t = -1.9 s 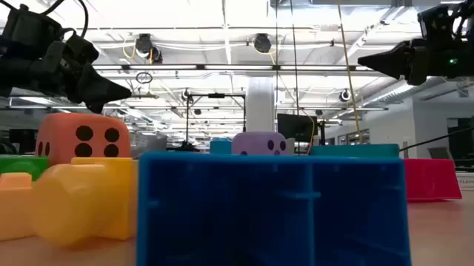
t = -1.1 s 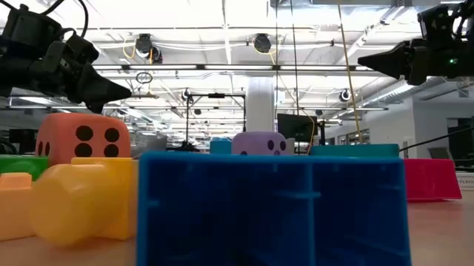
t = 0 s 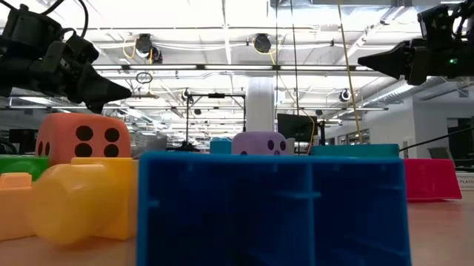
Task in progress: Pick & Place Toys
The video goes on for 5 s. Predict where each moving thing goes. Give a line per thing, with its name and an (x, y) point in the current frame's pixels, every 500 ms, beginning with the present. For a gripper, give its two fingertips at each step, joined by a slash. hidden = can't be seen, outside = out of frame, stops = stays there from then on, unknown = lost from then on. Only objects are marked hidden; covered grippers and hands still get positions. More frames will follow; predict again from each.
robot's left gripper: (134, 96)/(132, 94) (134, 96)/(132, 94) (134, 96)/(132, 94) (137, 48)/(136, 44) (143, 3)/outside (175, 23)/(175, 20) (178, 25)/(178, 22) stops
robot's right gripper: (356, 73)/(356, 73) (368, 2)/(368, 2) outside (279, 8)/(279, 8) (265, 2)/(265, 2) (308, 75)/(308, 77) (319, 131)/(317, 139) (325, 166)/(324, 167) (323, 172)/(322, 172) (283, 124)/(283, 124) (280, 103)/(280, 104)

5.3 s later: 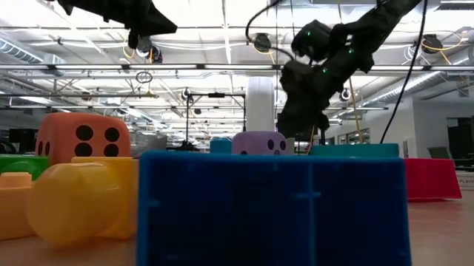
purple die: (259, 155) (255, 155) (250, 154) (248, 153) (241, 154) stops
light green block: hidden hidden hidden hidden hidden hidden hidden (275, 128) (310, 134) (345, 139) (373, 143)
robot's left gripper: (178, 31)/(178, 29) (177, 34)/(178, 31) (177, 35)/(177, 32) (175, 38)/(176, 36) (175, 38)/(176, 36) (175, 38)/(176, 36) (175, 38)/(176, 36) (176, 37)/(177, 35) (178, 27)/(179, 25) (181, 30)/(182, 27) (190, 40)/(191, 38)
robot's right gripper: (276, 129)/(281, 137) (265, 136)/(278, 145) (270, 140)/(282, 149) (273, 141)/(286, 148) (277, 144)/(289, 151) (289, 163)/(302, 169) (293, 169)/(300, 172) (258, 98)/(263, 107) (314, 86)/(319, 92) (364, 129)/(371, 132) (375, 149)/(383, 150)

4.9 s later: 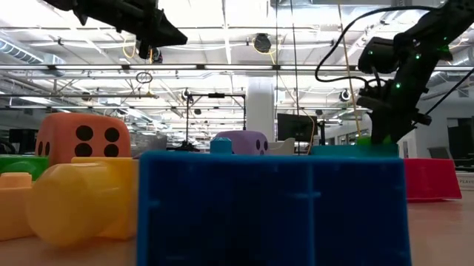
red block: (425, 180) (425, 180) (425, 180) (425, 180) (418, 179) (411, 178) (390, 171) (336, 112) (335, 98) hidden hidden
robot's left gripper: (188, 41)/(189, 39) (191, 41)/(192, 39) (191, 41)/(192, 38) (193, 39)/(194, 33) (188, 54)/(190, 43) stops
robot's right gripper: (374, 148)/(382, 149) (359, 139)/(373, 144) (297, 52)/(300, 70) (307, 69)/(304, 94) (399, 102)/(368, 130) (436, 179)/(391, 189) (399, 188)/(373, 190) (307, 90)/(305, 97) (343, 106)/(350, 108) (365, 141)/(373, 140) (375, 149)/(386, 147)

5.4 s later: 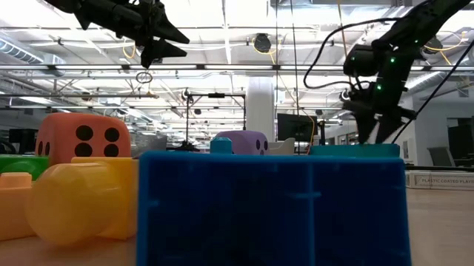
robot's left gripper: (188, 54)/(190, 42) (190, 48)/(192, 36) (193, 40)/(194, 28) (193, 42)/(194, 29) (191, 46)/(193, 33) stops
robot's right gripper: (357, 143)/(372, 145) (281, 37)/(283, 57) (294, 44)/(291, 64) (338, 105)/(328, 121) (339, 165)/(327, 169) (332, 177)/(323, 174) (323, 160)/(318, 157) (325, 172)/(324, 174) (368, 203)/(364, 203) (347, 168)/(346, 174) (315, 115)/(316, 133)

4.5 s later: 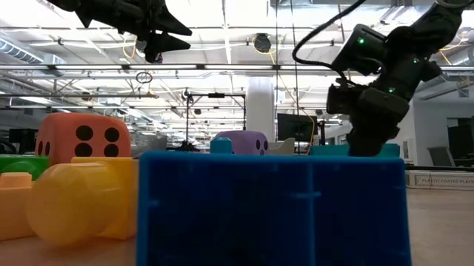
robot's left gripper: (191, 47)/(193, 34) (191, 47)/(193, 35) (189, 52)/(191, 40) (188, 53)/(191, 42) (187, 57)/(189, 46) (185, 60)/(187, 49) (185, 60)/(187, 49) (185, 60)/(188, 49) (185, 60)/(188, 49) (186, 58)/(189, 47) (190, 50)/(192, 38)
robot's right gripper: (347, 168)/(346, 174) (315, 115)/(316, 133) (284, 34)/(278, 38) (289, 34)/(289, 47) (277, 36)/(276, 49) (313, 57)/(314, 69) (342, 120)/(339, 125) (349, 170)/(353, 167) (351, 186)/(356, 182) (334, 156)/(339, 161) (278, 68)/(283, 76)

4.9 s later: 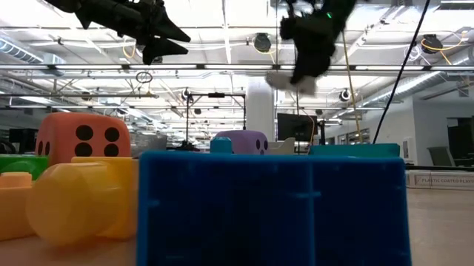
grey block: (291, 83) (259, 87) (251, 135) (264, 148) stops
robot's left gripper: (189, 51)/(191, 40) (192, 43)/(194, 31) (192, 42)/(194, 29) (192, 43)/(194, 30) (192, 44)/(193, 32) (168, 65)/(170, 50) (116, 101)/(123, 90) (111, 138)/(122, 134) (109, 157)/(124, 157) (117, 155)/(132, 153) (115, 156)/(136, 153)
robot's right gripper: (291, 80)/(296, 88) (258, 93)/(264, 97) (255, 137)/(260, 139) (260, 151)/(263, 152) (254, 132)/(260, 131) (244, 69)/(251, 77) (246, 93)/(257, 103) (259, 85)/(267, 95) (291, 72)/(295, 84) (307, 90)/(311, 103) (303, 89)/(308, 102)

